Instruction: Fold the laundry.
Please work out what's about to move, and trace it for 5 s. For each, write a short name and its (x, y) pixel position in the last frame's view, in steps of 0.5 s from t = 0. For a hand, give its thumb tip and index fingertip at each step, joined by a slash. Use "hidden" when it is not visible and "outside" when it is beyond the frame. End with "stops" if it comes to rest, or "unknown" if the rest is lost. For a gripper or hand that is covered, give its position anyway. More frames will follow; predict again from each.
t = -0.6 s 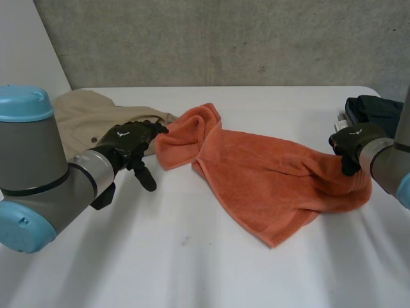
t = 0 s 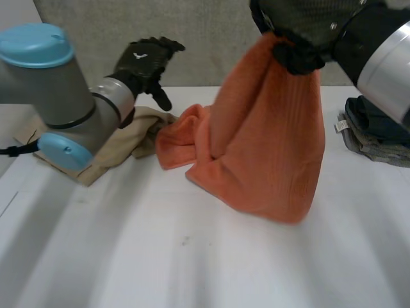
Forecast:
orange towel: (258, 145) (259, 142) (261, 139) (249, 130) (237, 99) (219, 115) (208, 175) (211, 184) (214, 177) (216, 169) (218, 161)
left robot hand: (167, 108)/(184, 48) (172, 117)/(185, 53) (177, 126)/(187, 58) (214, 144)/(225, 101) (206, 122)/(207, 88) (168, 139)/(172, 102) (131, 200)/(148, 160) (120, 204)/(132, 177) (122, 186)/(129, 166) (129, 160)/(133, 143) (136, 135)/(137, 119)
right robot hand: (275, 51)/(266, 33) (282, 45)/(274, 29) (288, 38)/(283, 24) (268, 18)/(271, 4) (303, 40)/(299, 22) (325, 95)/(320, 77) (329, 165)/(321, 151) (336, 175)/(328, 161) (338, 171)/(329, 149) (336, 166)/(326, 132) (333, 162)/(323, 116)

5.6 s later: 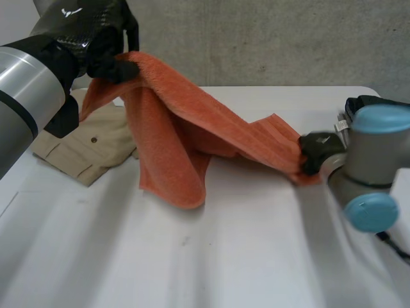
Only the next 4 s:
orange towel: (190, 133) (202, 128) (214, 122) (225, 134) (230, 163) (230, 162) (227, 165) (228, 179) (234, 191)
left robot hand: (136, 69)/(134, 53) (134, 97)/(133, 81) (132, 126)/(132, 109) (122, 160)/(125, 133) (105, 193)/(115, 151) (117, 191)/(122, 166) (111, 194)/(115, 180) (93, 202)/(103, 185) (95, 202)/(110, 183)
right robot hand: (306, 170)/(302, 153) (315, 156)/(308, 140) (323, 143)/(315, 127) (337, 151)/(327, 127) (353, 184)/(342, 147) (350, 189)/(341, 165) (361, 196)/(350, 178) (382, 202)/(366, 181) (383, 201)/(366, 182)

